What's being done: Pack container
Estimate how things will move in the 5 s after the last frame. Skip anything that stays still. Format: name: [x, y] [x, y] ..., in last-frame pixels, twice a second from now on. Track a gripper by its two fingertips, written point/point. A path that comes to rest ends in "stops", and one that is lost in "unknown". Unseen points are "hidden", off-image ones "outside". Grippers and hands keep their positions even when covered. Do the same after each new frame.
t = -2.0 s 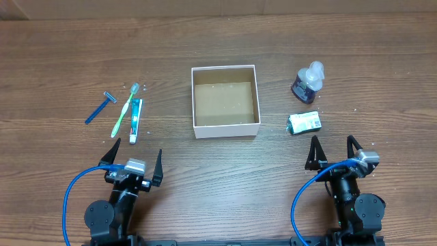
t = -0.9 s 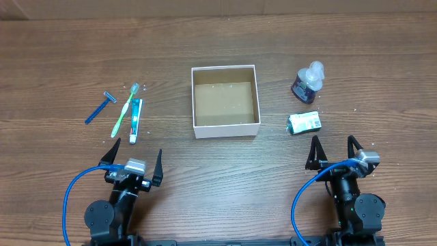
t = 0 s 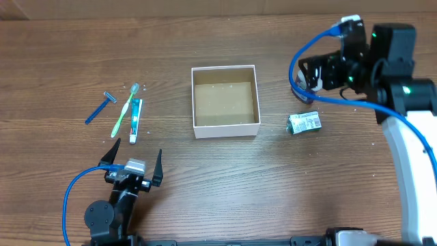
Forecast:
soap pump bottle: [307, 83] [307, 83] [307, 83] [308, 83] [312, 82] [252, 79] [223, 79] [207, 81] stops
robot's right gripper: [300, 65]/[335, 55] [303, 66]/[331, 61] [308, 68]/[320, 67] [306, 70]/[317, 69] [311, 68]/[318, 67] [260, 49]/[264, 46] [198, 64]/[201, 60] [194, 68]/[197, 63] [209, 39]/[233, 19] [319, 83]/[347, 100] [293, 107]/[310, 129]

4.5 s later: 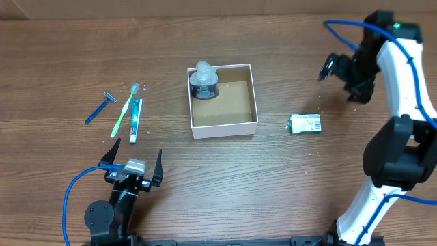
green and white soap packet: [305, 124] [305, 124] [305, 124] [303, 112] [301, 92] [299, 72] [274, 80] [248, 88] [233, 90] [233, 83] [234, 82]
robot's right gripper: [319, 83]/[347, 100] [293, 107]/[310, 129] [295, 113]/[306, 137] [302, 106]/[313, 117] [294, 112]/[306, 120] [285, 59]/[298, 64] [237, 75]/[252, 77] [229, 85]/[243, 86] [228, 84]/[242, 85] [226, 83]/[244, 84] [229, 78]/[248, 79]

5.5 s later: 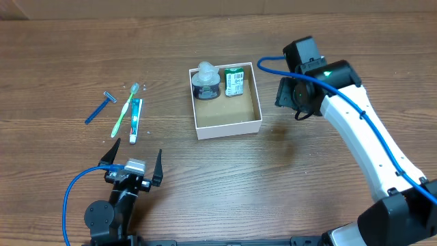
teal toothpaste tube: [136, 120] [136, 120] [136, 120] [136, 120] [136, 120] [136, 120] [138, 119] [144, 117] [142, 110] [200, 79] hidden
robot's left gripper: [122, 140]/[159, 150] [122, 140]/[159, 150] [122, 140]/[159, 150] [122, 140]/[159, 150] [122, 139]/[160, 150] [116, 102]/[152, 108] [130, 119]/[154, 111] [142, 121]/[152, 119] [144, 117]/[145, 117] [189, 78]/[190, 78] [222, 117]/[224, 122]
robot's right gripper: [285, 99]/[309, 104] [272, 110]/[294, 115] [262, 114]/[283, 118] [268, 110]/[294, 116] [318, 94]/[346, 112] stops

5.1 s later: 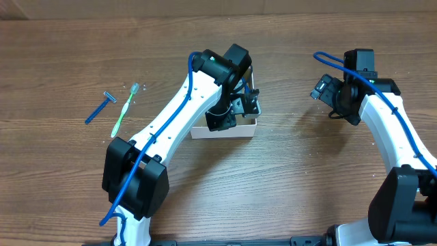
green toothbrush: [125, 110] [125, 110] [125, 110] [125, 110] [134, 111] [158, 85] [207, 98] [222, 113] stops
robot's left gripper: [221, 121]/[222, 127] [169, 69]/[199, 88] [123, 110]/[154, 109] [121, 113]/[150, 114] [138, 111]/[139, 111] [151, 92]/[151, 92] [228, 87]/[229, 89] [218, 95]/[221, 103] [166, 67]/[188, 82] [94, 116]/[126, 110] [90, 101]/[119, 102]

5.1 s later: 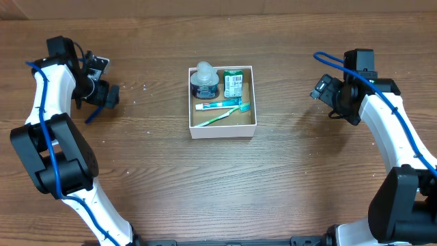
blue razor: [100, 107] [100, 107] [104, 112] [100, 113] [97, 113] [101, 115] [116, 115] [163, 104] [209, 93] [222, 95] [220, 107]
robot's left gripper: [89, 95]/[118, 101] [100, 106]/[127, 113] [117, 109]/[131, 111] [103, 119]/[123, 111] [105, 85]/[129, 90] [98, 111]/[120, 114] [116, 118]/[117, 118] [128, 87]/[128, 87] [240, 74]/[240, 74] [215, 94]/[215, 96] [219, 89]/[224, 105]

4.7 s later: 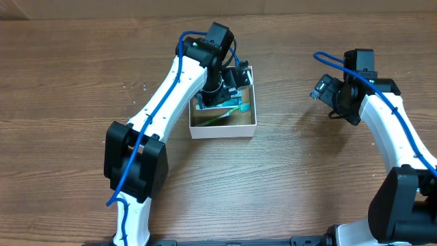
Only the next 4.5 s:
blue razor: [217, 100] [221, 111] stops
robot's left gripper: [219, 94]/[220, 98] [218, 91]/[224, 109] [251, 87]/[264, 123] [210, 68]/[229, 102] [148, 66]/[177, 99] [122, 136]/[155, 134] [109, 152]/[141, 142] [98, 150]/[135, 142] stops
robot's right gripper: [318, 93]/[346, 111] [318, 93]/[346, 111] [318, 93]/[346, 111] [318, 93]/[346, 111] [318, 93]/[346, 111] [318, 93]/[346, 111] [318, 93]/[346, 111] [318, 93]/[346, 111] [320, 81]/[351, 99] [377, 97]/[410, 107]

